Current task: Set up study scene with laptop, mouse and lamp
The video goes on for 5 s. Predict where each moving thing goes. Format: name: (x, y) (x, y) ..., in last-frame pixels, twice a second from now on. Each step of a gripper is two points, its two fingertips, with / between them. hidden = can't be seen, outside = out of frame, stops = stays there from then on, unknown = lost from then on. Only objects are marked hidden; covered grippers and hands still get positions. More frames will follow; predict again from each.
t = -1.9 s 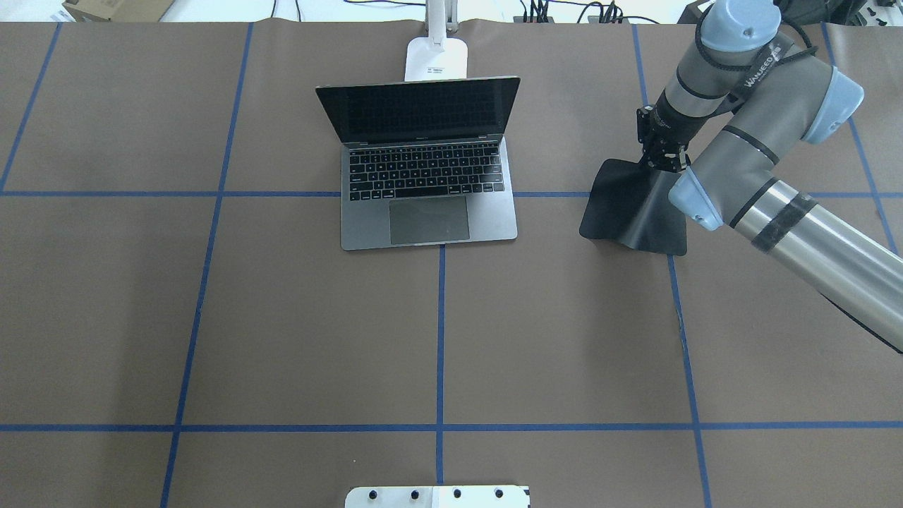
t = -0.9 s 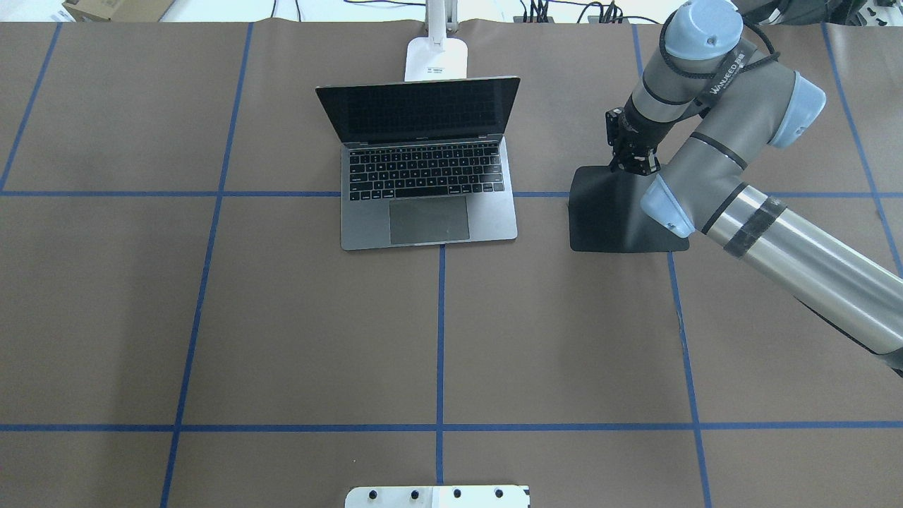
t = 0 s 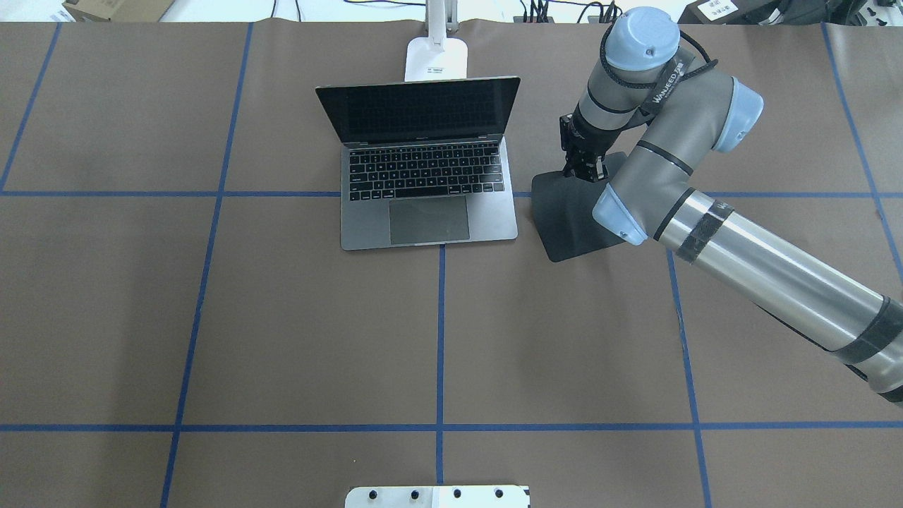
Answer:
robot's right gripper: (569, 175)/(569, 175) (565, 173)/(565, 173) (561, 167)/(561, 167) (565, 166)/(565, 170) (557, 153)/(566, 184) (566, 147)/(598, 183) (628, 140)/(674, 159) (750, 145)/(800, 147) (888, 180)/outside outside outside

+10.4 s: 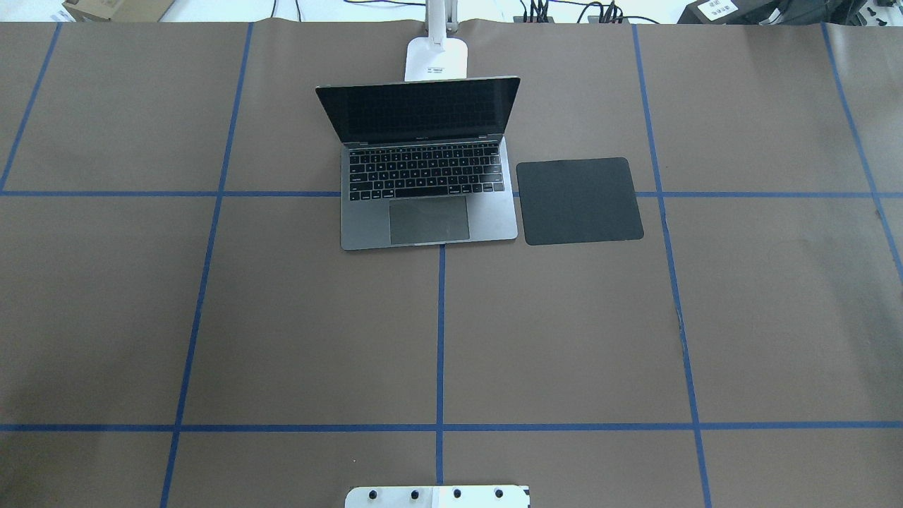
white computer mouse: hidden hidden hidden (61, 502) (177, 451) (294, 374) (405, 303) (484, 240) (530, 222) (568, 222) (581, 226)
robot's left gripper: outside outside outside outside (165, 432)/(199, 435) (279, 358)/(317, 358) (389, 294)/(427, 292) (469, 229)/(505, 225) (514, 194)/(549, 189) (549, 211)/(582, 203) (565, 226)/(598, 218)

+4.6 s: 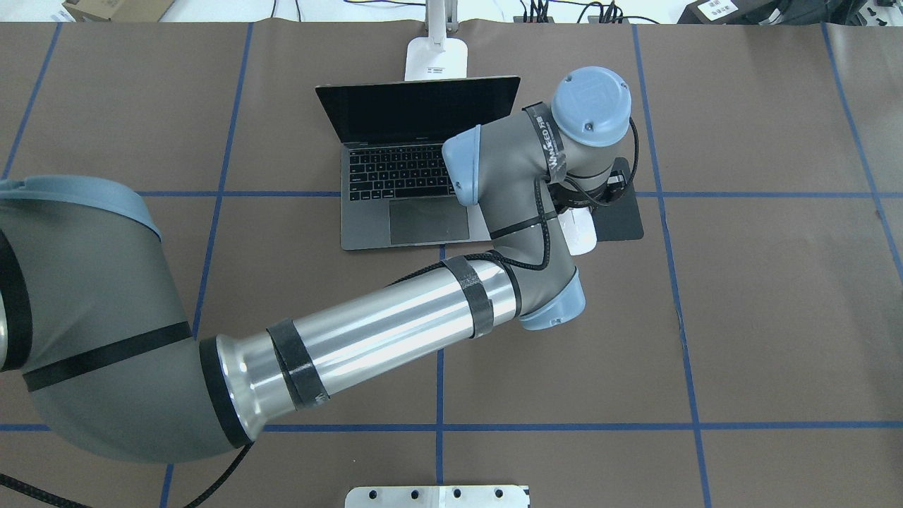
white computer mouse: (574, 222) (580, 224) (562, 209) (546, 200) (543, 192) stops
robot's left gripper: (554, 216)/(587, 209) (565, 223)/(598, 215) (547, 199)/(578, 190) (536, 196)/(572, 186) (532, 194)/(581, 180) (551, 191)/(606, 179) (451, 200)/(512, 198) (238, 189)/(300, 209) outside/(37, 179) outside outside

